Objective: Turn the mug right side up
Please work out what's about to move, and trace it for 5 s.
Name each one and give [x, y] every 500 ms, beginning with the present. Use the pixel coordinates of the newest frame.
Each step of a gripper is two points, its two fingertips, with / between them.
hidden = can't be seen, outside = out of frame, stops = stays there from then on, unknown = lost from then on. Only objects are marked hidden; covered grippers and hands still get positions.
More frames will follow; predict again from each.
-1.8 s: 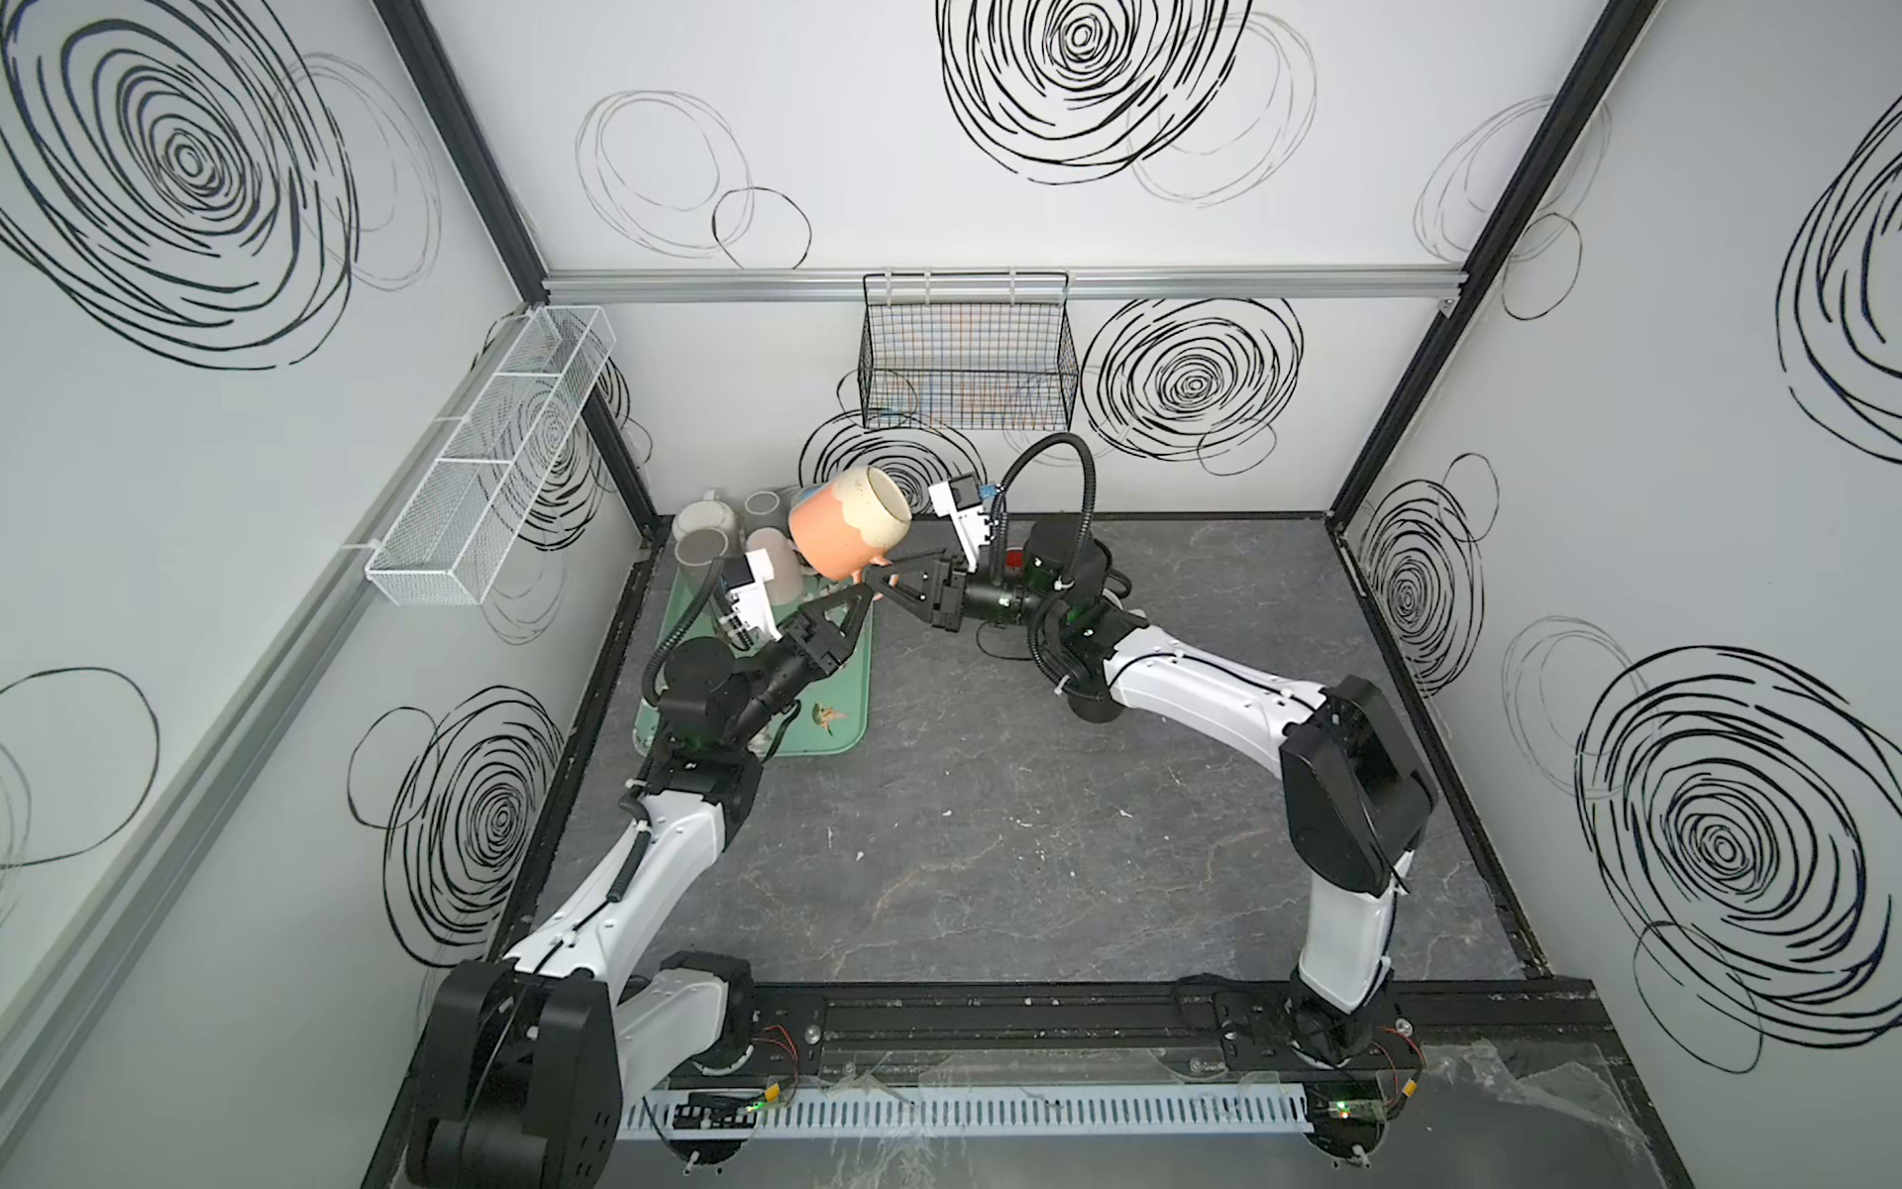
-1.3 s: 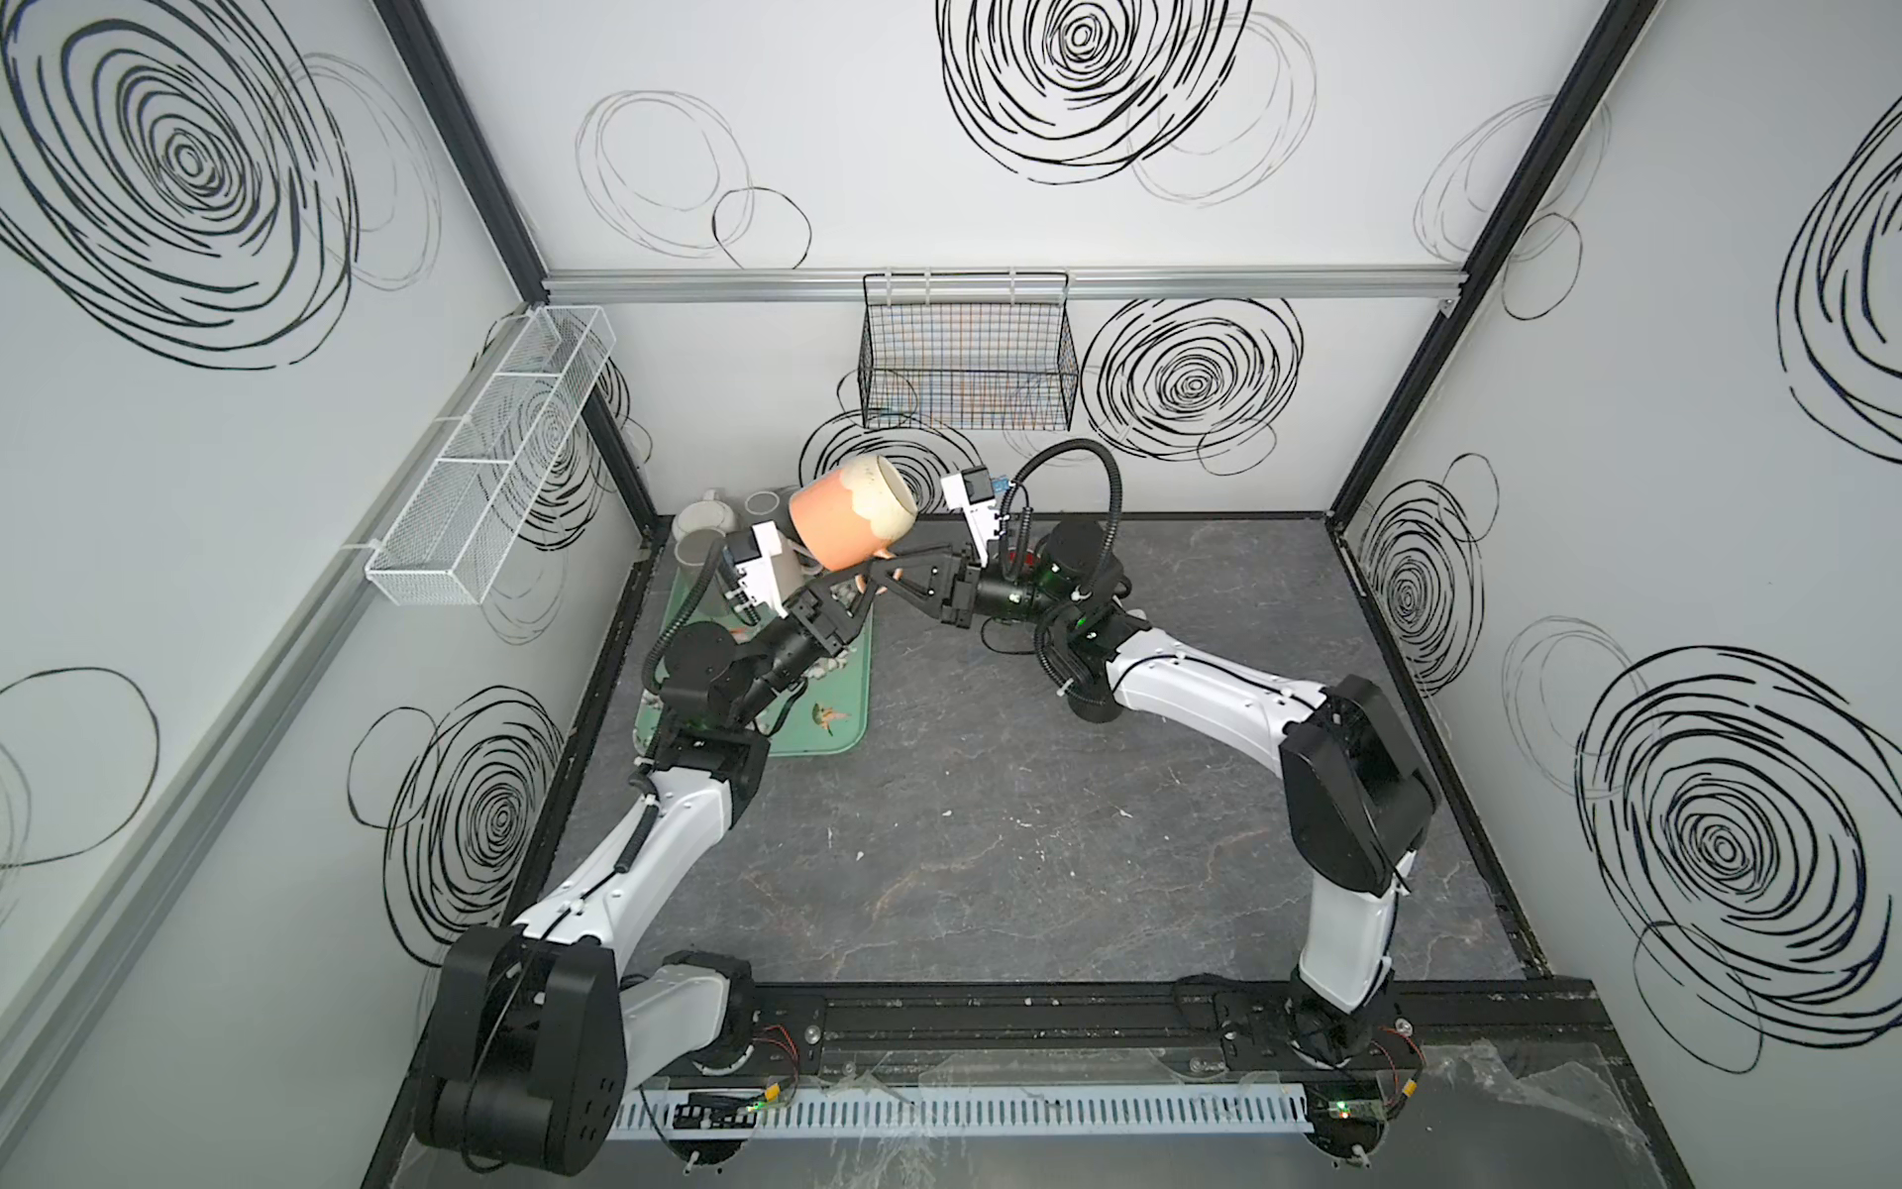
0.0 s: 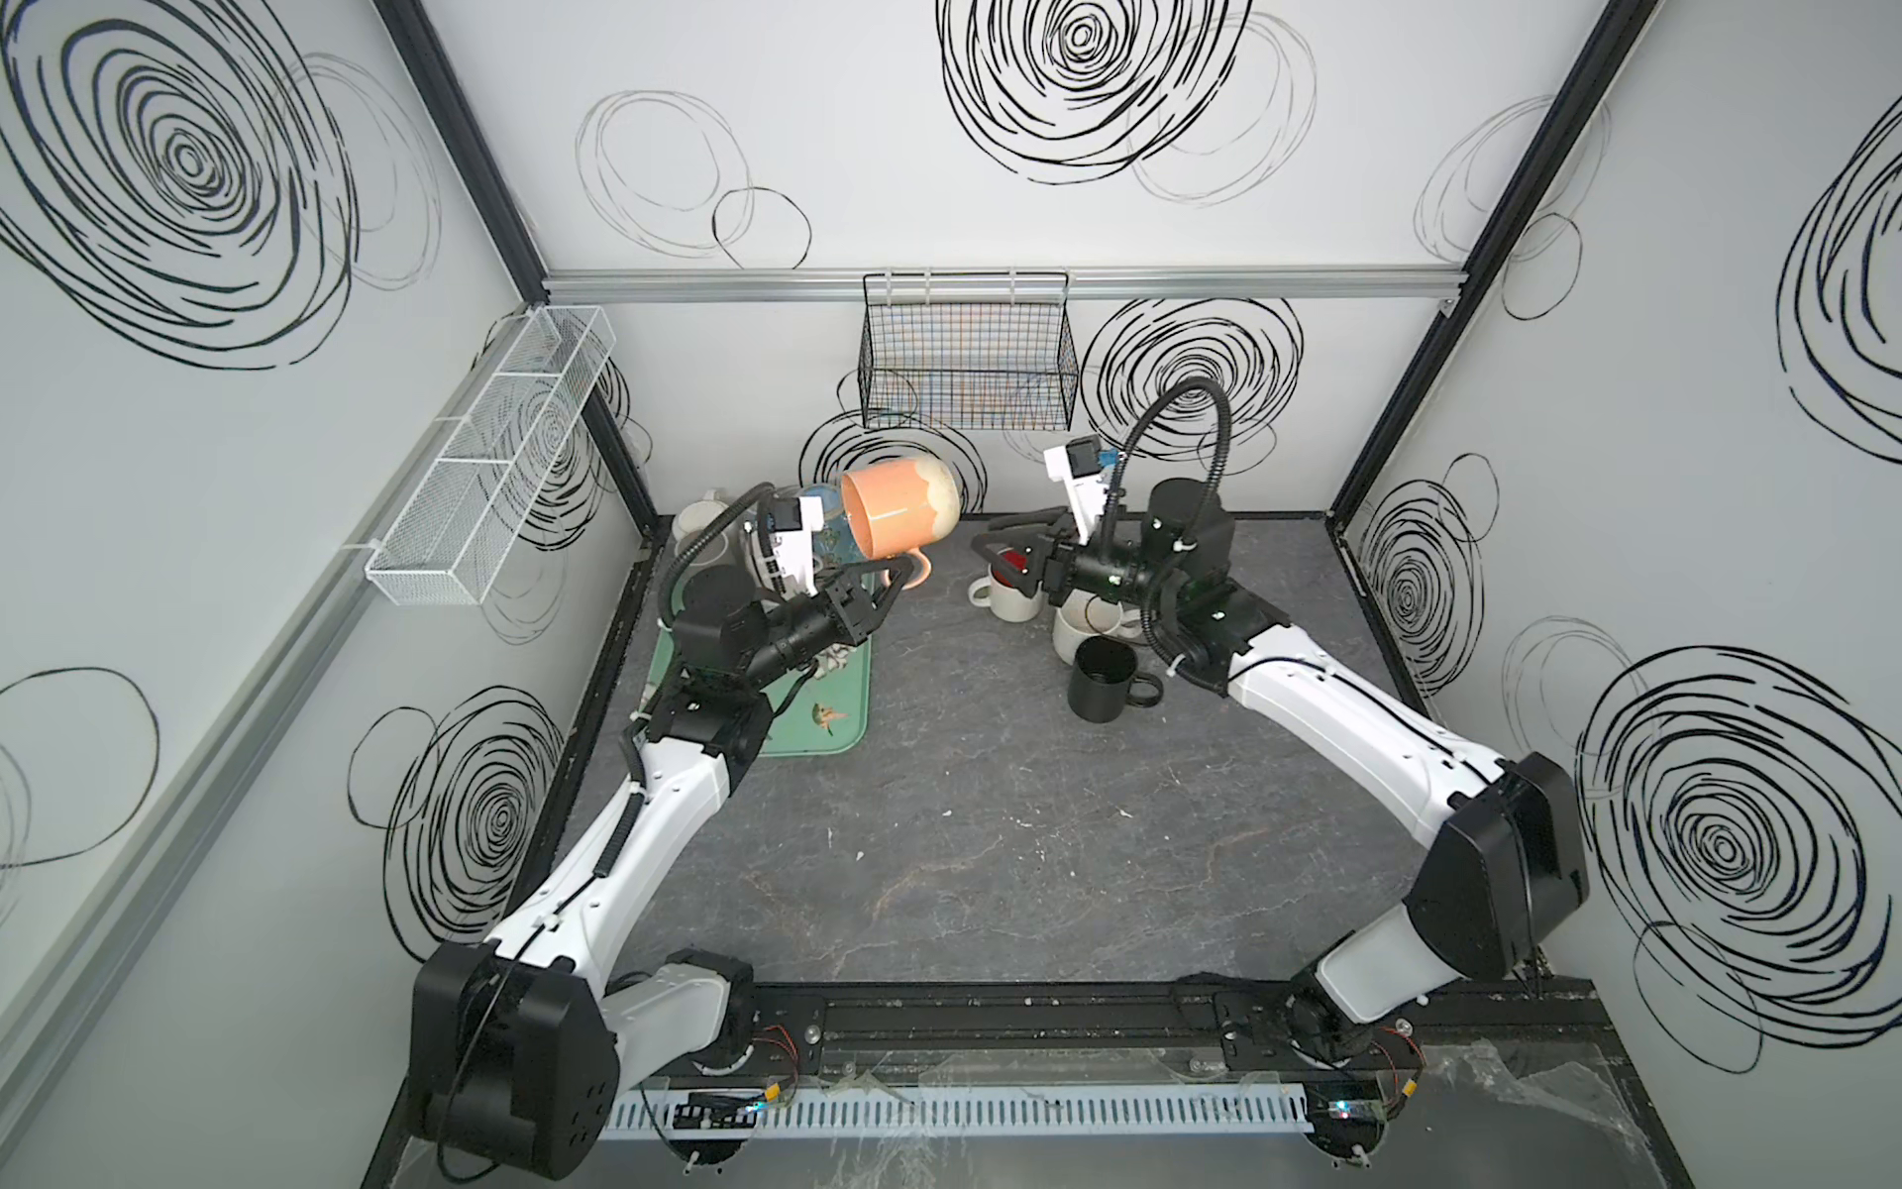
orange mug: [898, 508] [954, 547] [1010, 624] stops
robot's left gripper: [904, 565]/[911, 564] [937, 592]/[946, 595] [973, 642]/[981, 650] [975, 641]/[982, 650] [987, 629]/[992, 638] [983, 615]/[998, 638] [948, 549]/[975, 580] [775, 508]/[829, 525] [693, 515]/[754, 518] [684, 525]/[740, 517] [688, 539]/[730, 529]
robot's right gripper: [974, 542]/[990, 527] [1101, 540]/[1124, 536] [1149, 555]/[1172, 555] [1152, 567]/[1175, 568] [1153, 568]/[1176, 569] [1153, 563]/[1175, 564] [1119, 562]/[1141, 562] [1001, 575]/[1023, 569] [908, 620]/[930, 609] [896, 632]/[917, 620] [894, 635]/[916, 623]

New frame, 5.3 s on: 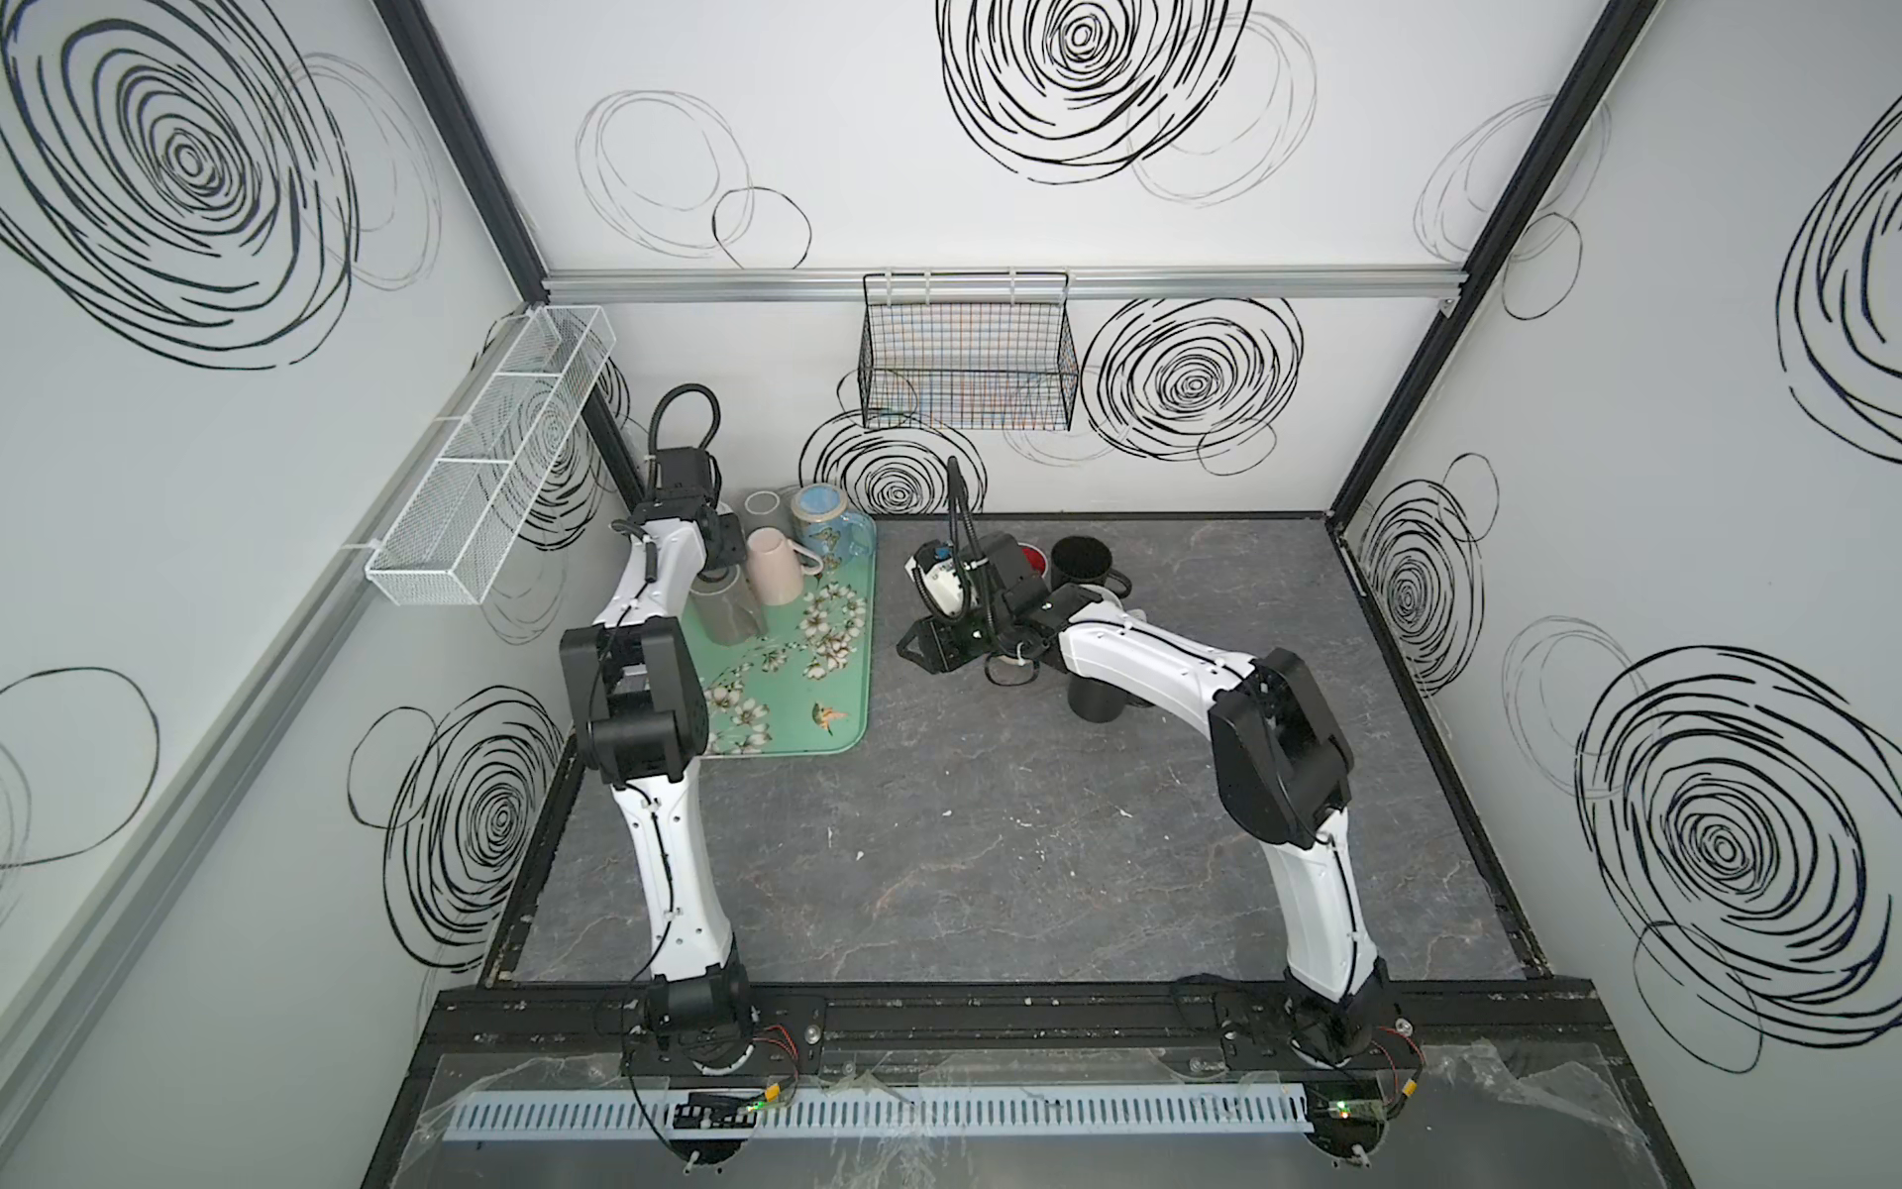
tall gray mug: [725, 603] [754, 643] [799, 681] [804, 684] [799, 684] [802, 684] [805, 684] [810, 674] [826, 641] [910, 533] [961, 496]
robot's left gripper: [696, 558]/[736, 549] [723, 598]/[763, 589] [784, 629]/[828, 622] [752, 619]/[802, 608] [710, 709]/[759, 687] [707, 720]/[755, 696] [714, 727]/[761, 703] [713, 714]/[760, 689] [722, 669]/[768, 646] [815, 588]/[865, 585] [883, 576]/[934, 584]
robot's right gripper: [900, 650]/[921, 639] [902, 658]/[923, 646] [880, 676]/[901, 663] [852, 707]/[876, 690] [819, 719]/[849, 700] [812, 714]/[840, 695] [829, 696]/[835, 691] [831, 696]/[837, 690] [839, 671]/[845, 666] [925, 568]/[930, 565] [993, 531]/[995, 529]

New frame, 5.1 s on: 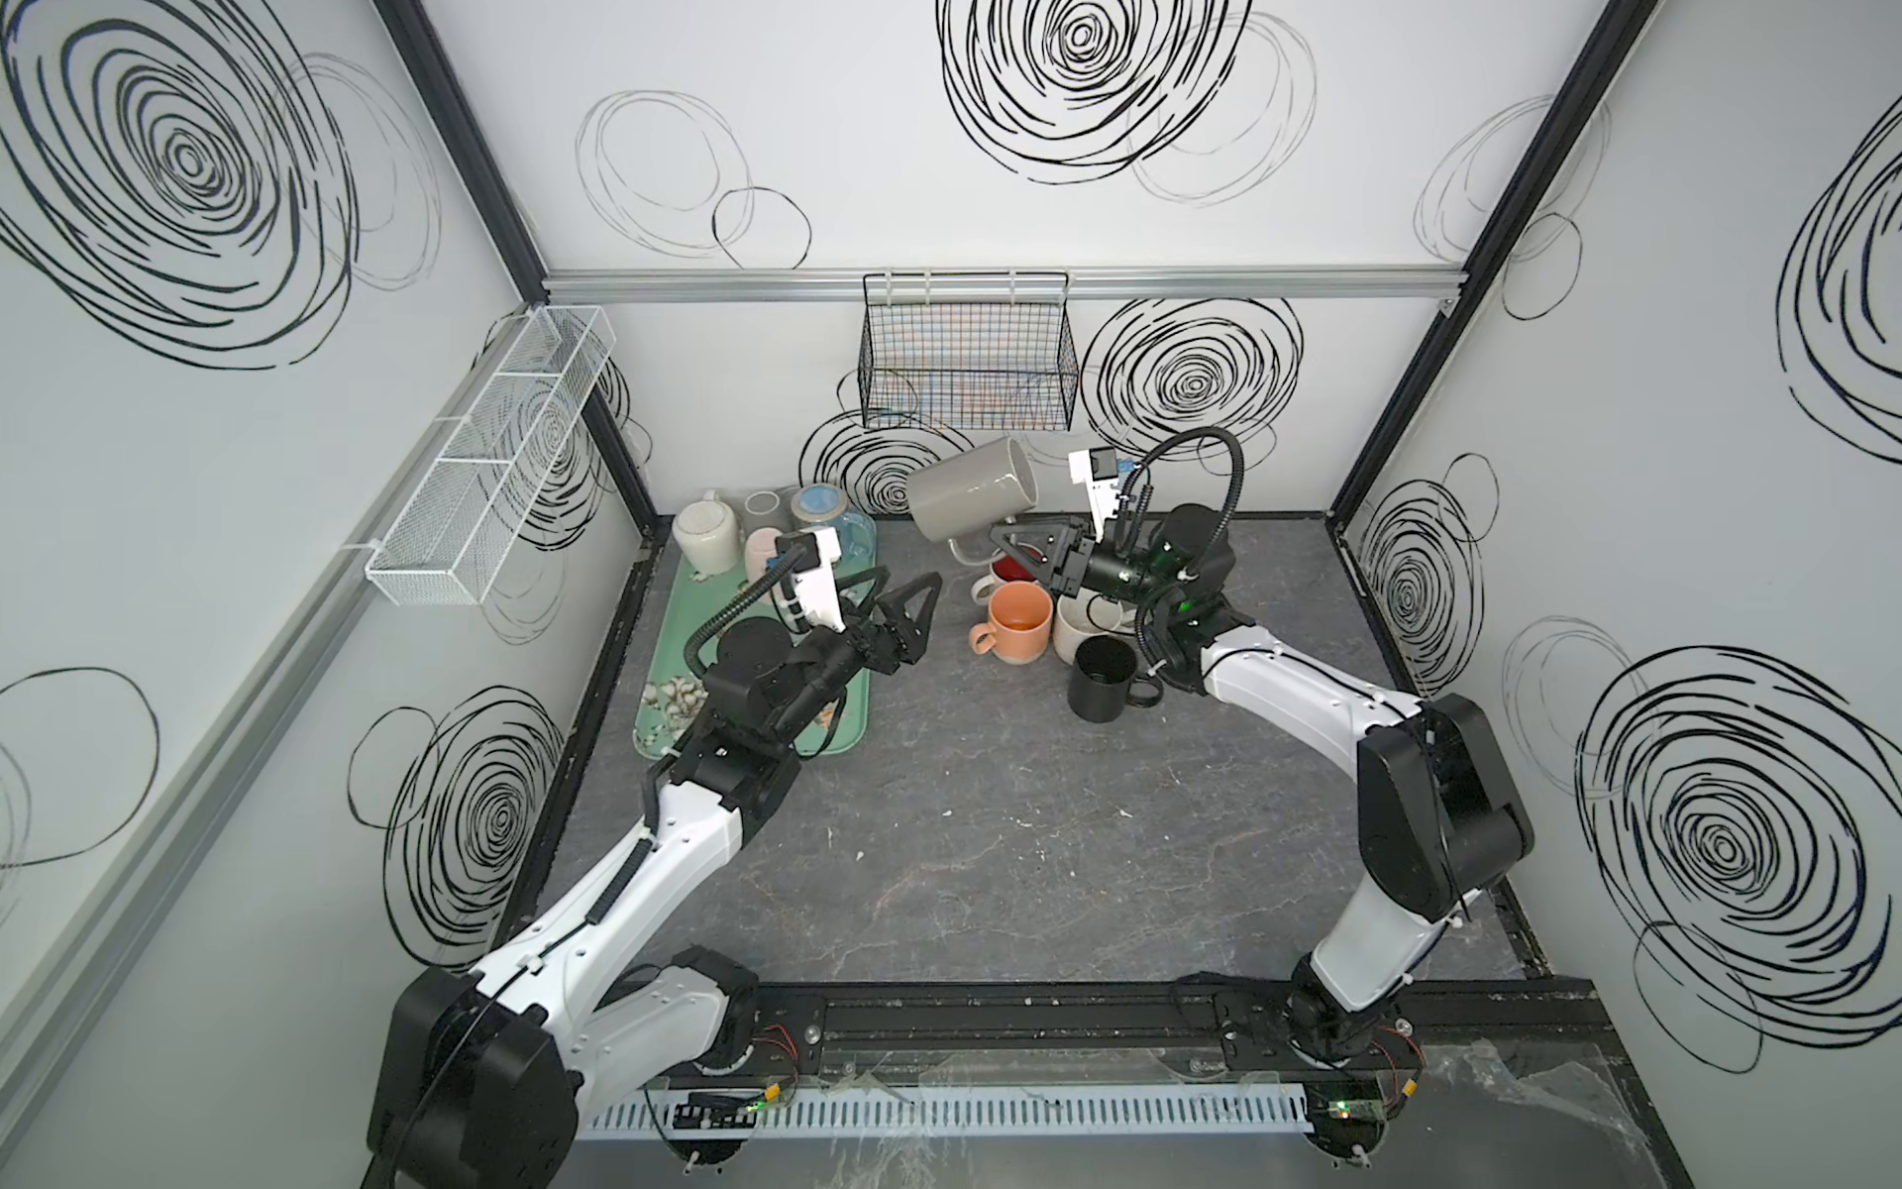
tall gray mug: [969, 493] [950, 500] [940, 505] [943, 509] [957, 534] [1001, 577] [1028, 639] [1028, 648] [1029, 659] stops
robot's left gripper: [890, 571]/[939, 578] [915, 550]/[948, 559] [931, 554]/[947, 559] [935, 554]/[939, 556] [939, 578]/[944, 579] [975, 609]/[982, 612] [993, 653]/[1000, 659] [991, 676]/[996, 683] [994, 671]/[998, 678] [995, 648]/[1011, 673] [972, 603]/[998, 635]
robot's right gripper: [992, 531]/[993, 529] [973, 548]/[972, 544] [965, 553]/[965, 549] [963, 557]/[964, 546] [1010, 570]/[1020, 555] [1075, 566]/[1096, 555] [1102, 570]/[1124, 563] [1108, 572]/[1129, 567] [1109, 572]/[1130, 567] [1108, 574]/[1128, 570] [1091, 580]/[1111, 577]

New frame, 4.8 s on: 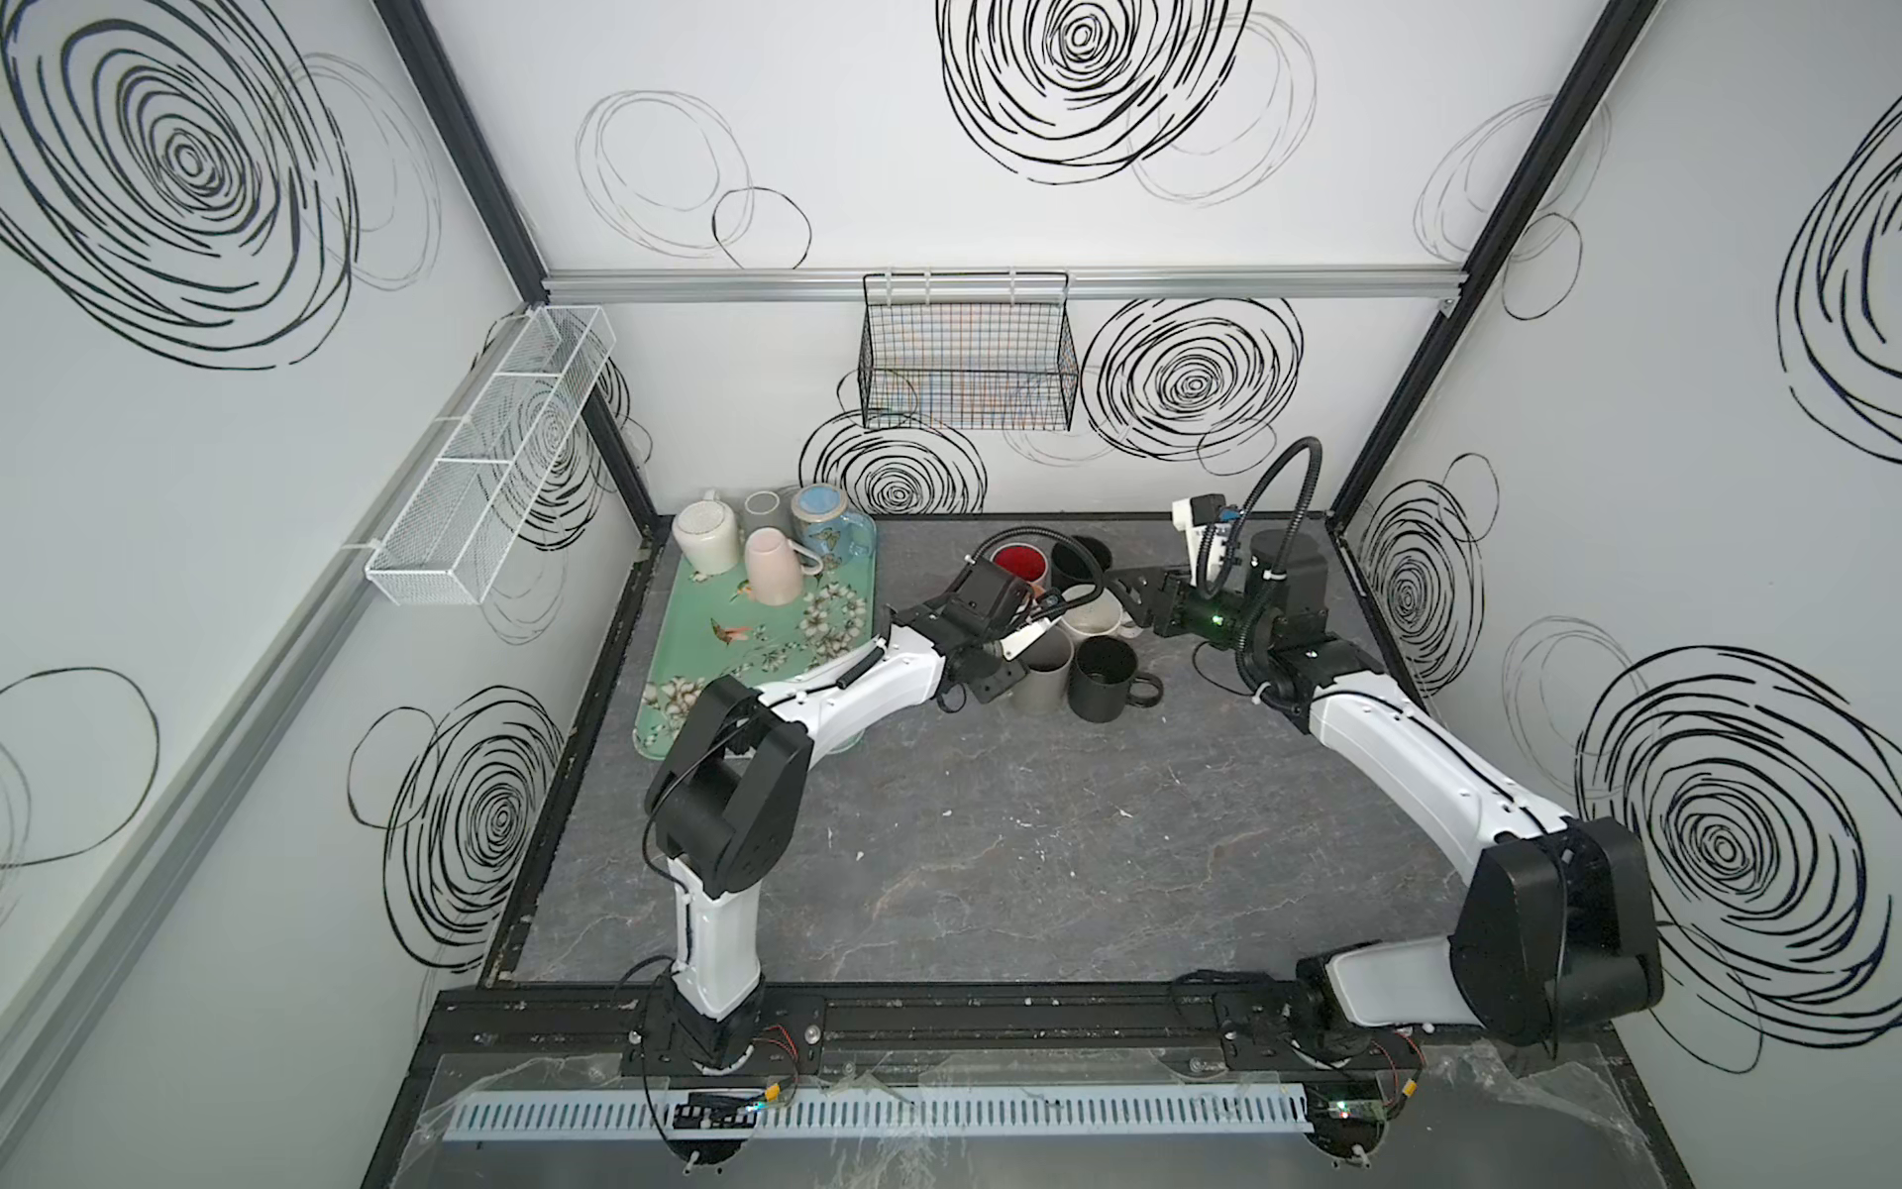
pale pink mug: [776, 565] [776, 565] [776, 565] [776, 567] [776, 581] [787, 617] [815, 675] [819, 692] [817, 699] [813, 695] [816, 680]
robot's left gripper: [990, 637]/[1011, 668] [893, 536]/[934, 562] [737, 546]/[785, 538] [735, 523]/[776, 511] [744, 535]/[776, 525] [759, 571]/[788, 563] [812, 627]/[843, 624] [786, 618]/[827, 613] [743, 672]/[784, 658] [740, 699]/[781, 683] [739, 699]/[781, 683]
robot's right gripper: [1106, 576]/[1126, 573] [1030, 584]/[1050, 578] [926, 601]/[947, 594] [881, 628]/[901, 620] [879, 627]/[899, 620] [874, 633]/[894, 626] [867, 680]/[886, 671] [856, 697]/[878, 681] [823, 716]/[850, 694] [816, 712]/[842, 691] [828, 702]/[837, 695]

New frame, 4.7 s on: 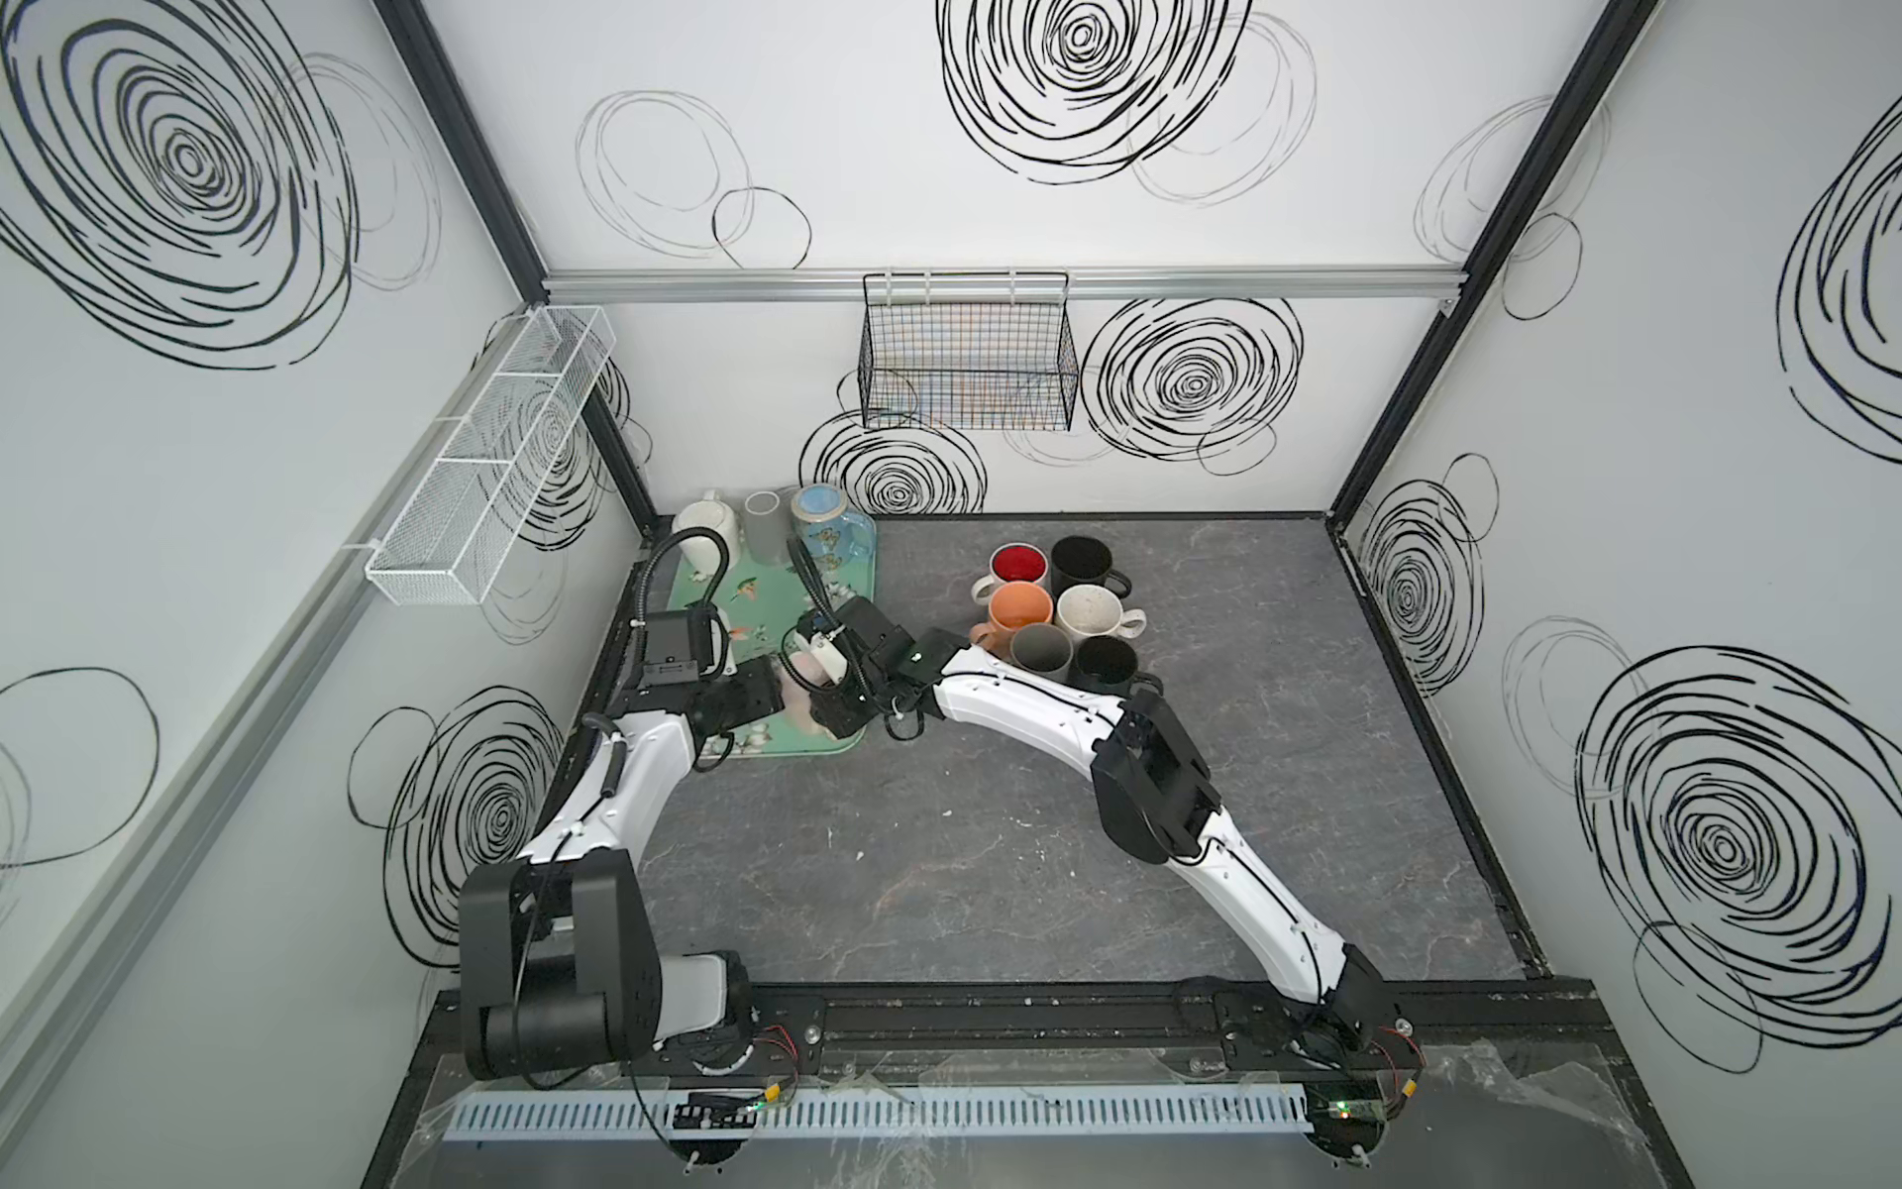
pale pink mug: [811, 693] [820, 671] [836, 629] [857, 573] [878, 540] [886, 538] [907, 524] [918, 517] [969, 556] [1037, 649] [1055, 725]
robot's left gripper: [739, 699]/[781, 683] [740, 700]/[781, 685] [744, 680]/[784, 666] [765, 623]/[803, 615] [835, 596]/[866, 596] [871, 587]/[897, 589] [916, 570]/[920, 571] [921, 569]/[925, 570] [955, 603]/[961, 606] [1018, 674]/[1025, 681] [1017, 726]/[1020, 736]
robot's right gripper: [819, 712]/[842, 693] [833, 698]/[839, 694] [858, 677]/[863, 673] [868, 601]/[873, 598] [893, 580]/[896, 576] [899, 585]/[901, 580] [921, 573]/[921, 568] [943, 573]/[945, 554] [1041, 539]/[1056, 526] [1095, 554]/[1113, 551] [1104, 560]/[1121, 559]

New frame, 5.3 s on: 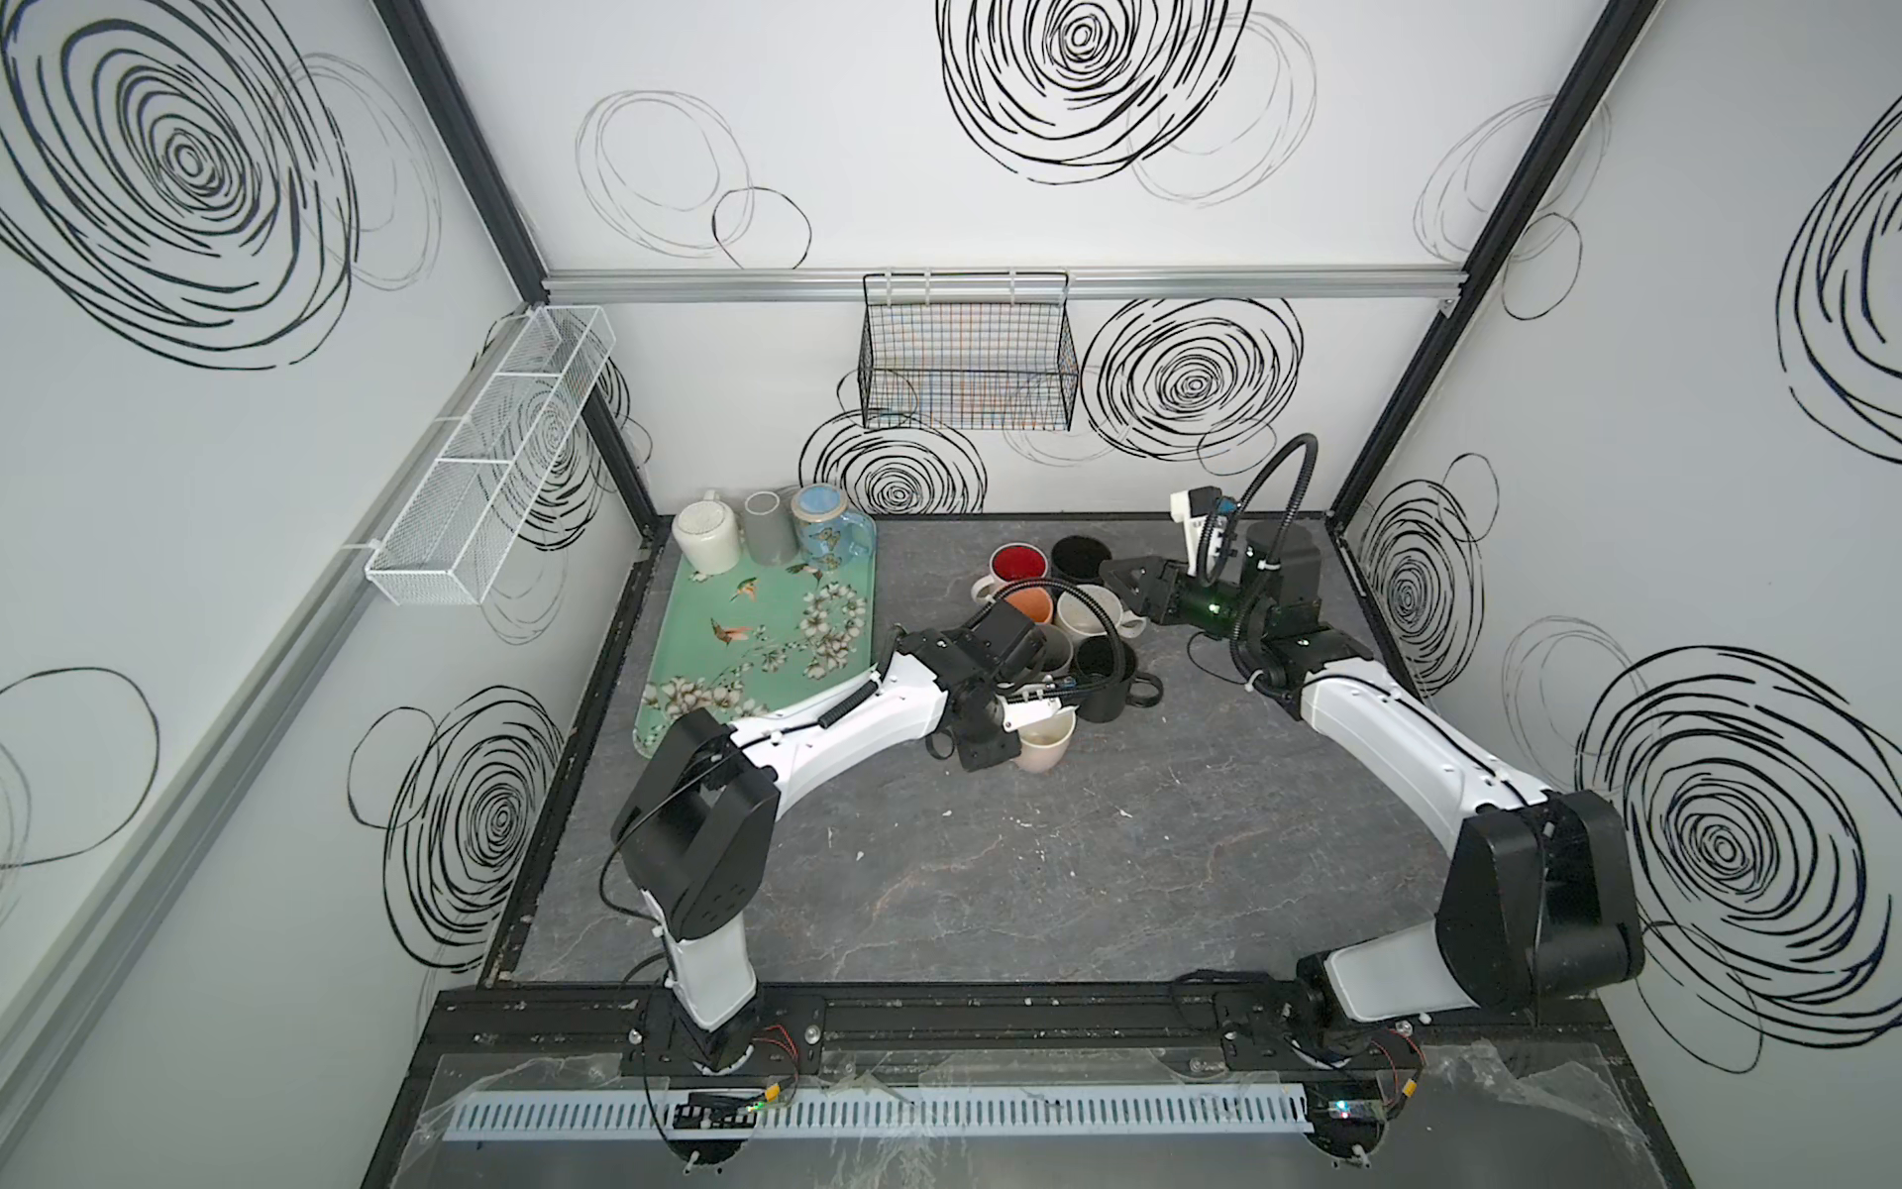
robot's left gripper: [999, 732]/[1002, 742] [995, 721]/[998, 731] [993, 693]/[1004, 723] [925, 600]/[954, 638] [802, 526]/[848, 539] [763, 504]/[802, 494] [776, 469]/[812, 458] [801, 493]/[833, 482] [808, 503]/[832, 495] [810, 551]/[837, 542] [789, 571]/[823, 563]
robot's right gripper: [1100, 568]/[1117, 568] [1078, 584]/[1094, 583] [1068, 584]/[1084, 582] [1028, 581]/[1045, 576] [925, 592]/[944, 583] [884, 607]/[903, 597] [884, 616]/[904, 606] [884, 616]/[904, 606] [890, 627]/[910, 618] [897, 623]/[917, 614] [891, 610]/[911, 601]

